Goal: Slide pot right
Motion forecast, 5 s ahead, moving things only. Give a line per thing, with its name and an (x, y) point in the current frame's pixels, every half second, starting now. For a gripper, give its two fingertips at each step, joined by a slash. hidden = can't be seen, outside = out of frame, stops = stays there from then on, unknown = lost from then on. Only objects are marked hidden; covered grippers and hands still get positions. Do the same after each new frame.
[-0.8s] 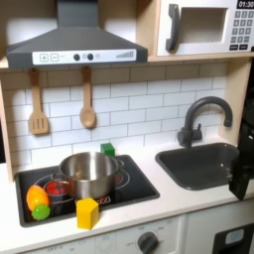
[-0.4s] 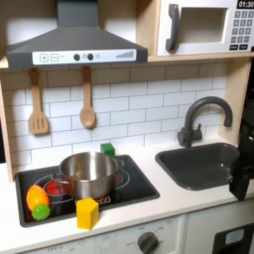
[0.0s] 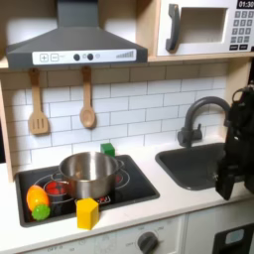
stainless steel pot: (88, 175) (88, 175) (88, 175) (88, 175) (88, 175) (88, 175) (88, 175) (89, 175) (94, 174) (105, 173) (118, 174)
gripper: (224, 199)/(247, 193) (196, 187)/(218, 181) (161, 170)/(182, 165) (134, 163)/(155, 158) (108, 162)/(128, 158) (91, 162)/(111, 158) (86, 169)/(106, 166) (85, 176)/(105, 173) (89, 180)/(108, 176) (103, 176)/(123, 173) (118, 173)/(137, 170)

